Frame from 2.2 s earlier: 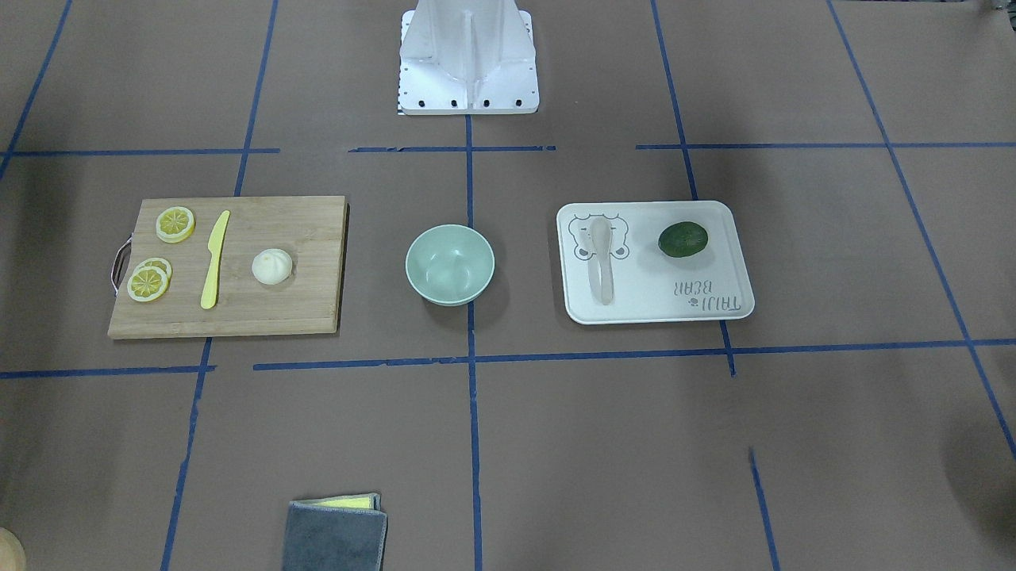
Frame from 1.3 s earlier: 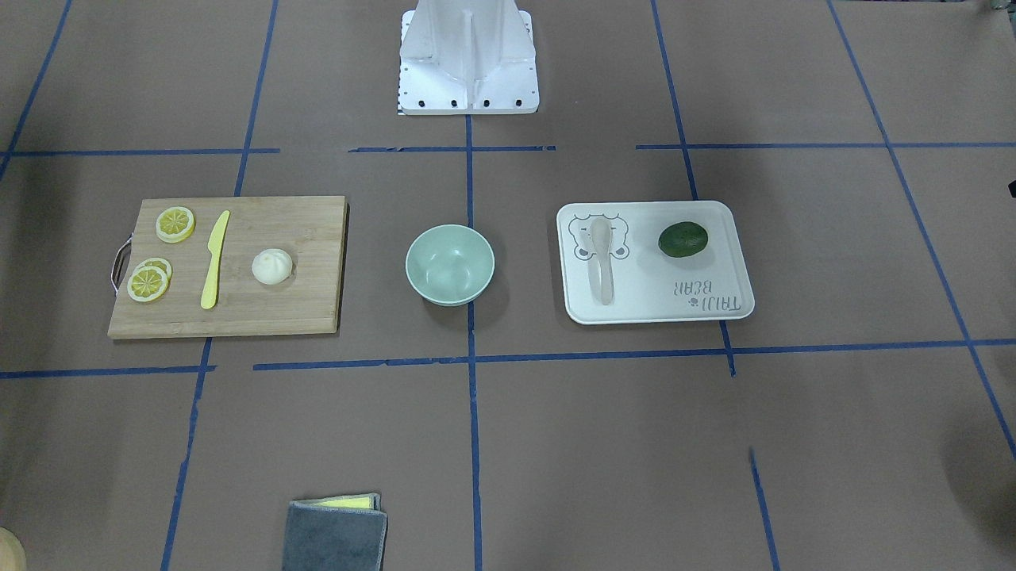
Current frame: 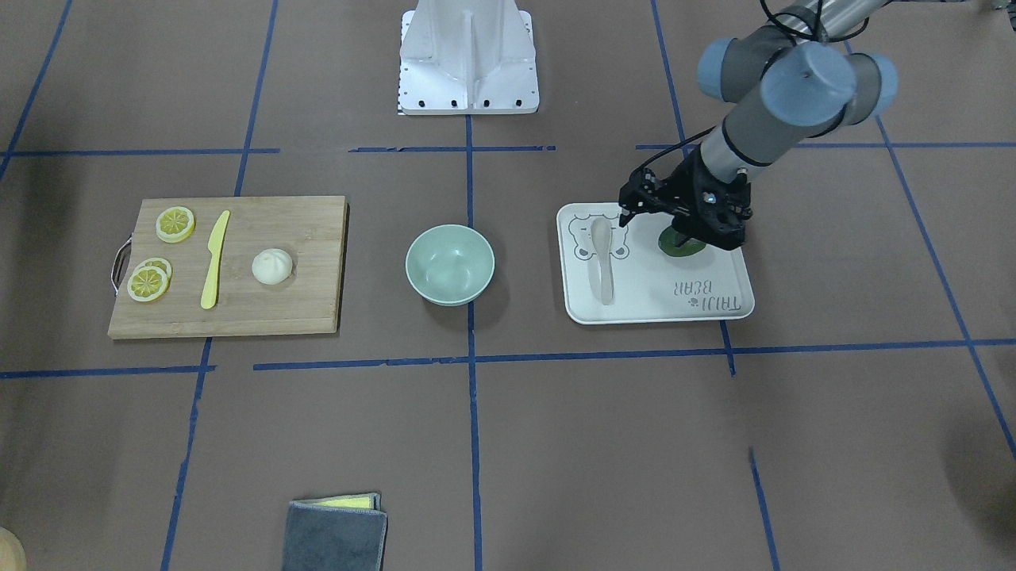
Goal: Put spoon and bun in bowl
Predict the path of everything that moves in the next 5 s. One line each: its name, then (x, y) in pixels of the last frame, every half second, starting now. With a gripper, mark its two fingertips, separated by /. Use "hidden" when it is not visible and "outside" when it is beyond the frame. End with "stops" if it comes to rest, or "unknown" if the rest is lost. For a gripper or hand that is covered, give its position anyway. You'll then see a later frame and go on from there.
white spoon: (602, 257) (602, 257) (602, 257) (602, 257) (602, 257) (602, 257) (600, 257) (590, 255) (569, 254) (496, 258) (458, 268)
robot's left gripper: (676, 243)/(625, 225) (656, 258)/(604, 246) (647, 276)/(596, 266) (638, 282)/(592, 273) (631, 285)/(590, 277) (624, 285)/(595, 279) (622, 283)/(595, 278) (610, 281)/(601, 279) (568, 274)/(559, 271) (482, 275)/(472, 272) (457, 283)/(447, 279)

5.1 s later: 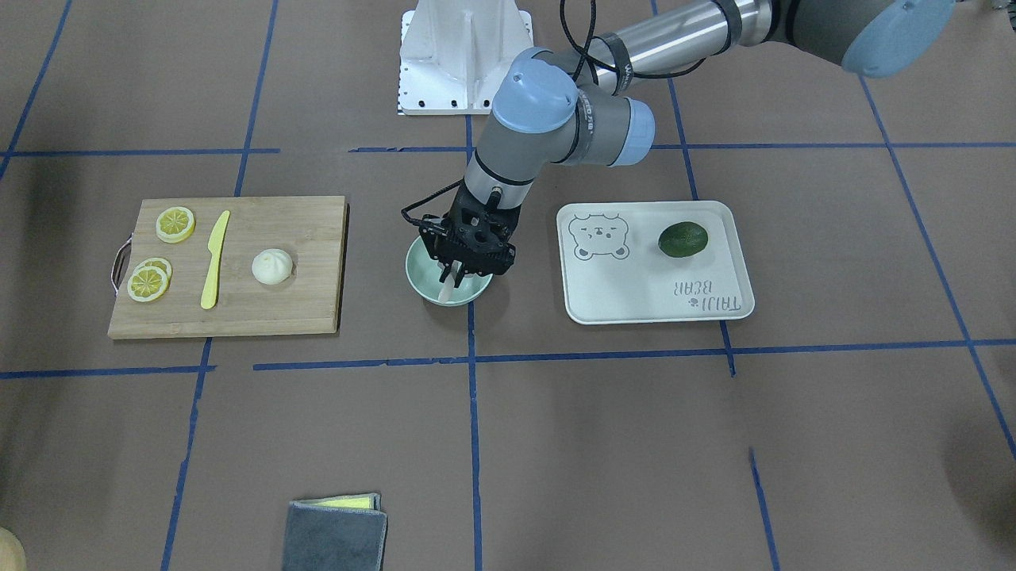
white round bun: (271, 266) (271, 266) (271, 266) (271, 266) (272, 267) (273, 267) (280, 267) (332, 263) (395, 264) (411, 264) (428, 265)
robot's left gripper: (457, 284)/(446, 280) (485, 297)/(436, 280) (590, 292)/(535, 271) (691, 306)/(630, 283) (705, 308)/(642, 285) (705, 308)/(641, 284) (704, 307)/(640, 283) (703, 304)/(638, 279) stops
robot's right gripper: outside outside (94, 250)/(33, 271) (261, 269)/(201, 277) (306, 265)/(251, 268) (298, 267)/(246, 268) (282, 270)/(261, 270) (329, 263)/(321, 263) (412, 262)/(406, 262) (444, 259)/(439, 259) (457, 255)/(439, 254)

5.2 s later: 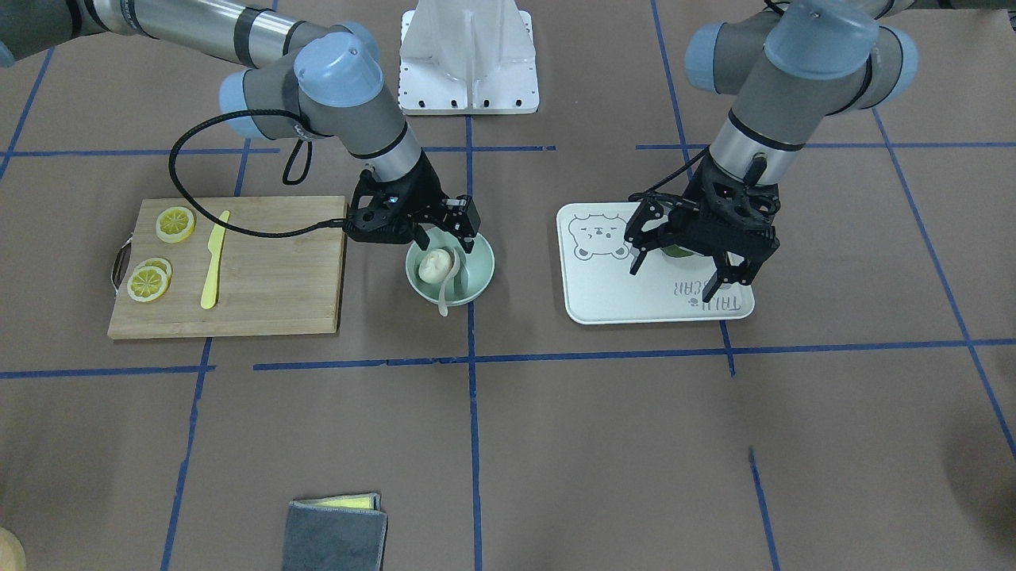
robot's left gripper: (702, 298)/(637, 272) (716, 296)/(652, 272) (809, 302)/(743, 279) (984, 287)/(910, 258) outside/(998, 212) outside/(1006, 207) outside/(1014, 210) stops
robot's right gripper: (467, 252)/(427, 250) (432, 260)/(381, 255) (229, 278)/(173, 275) (5, 271)/outside outside outside outside outside outside stops

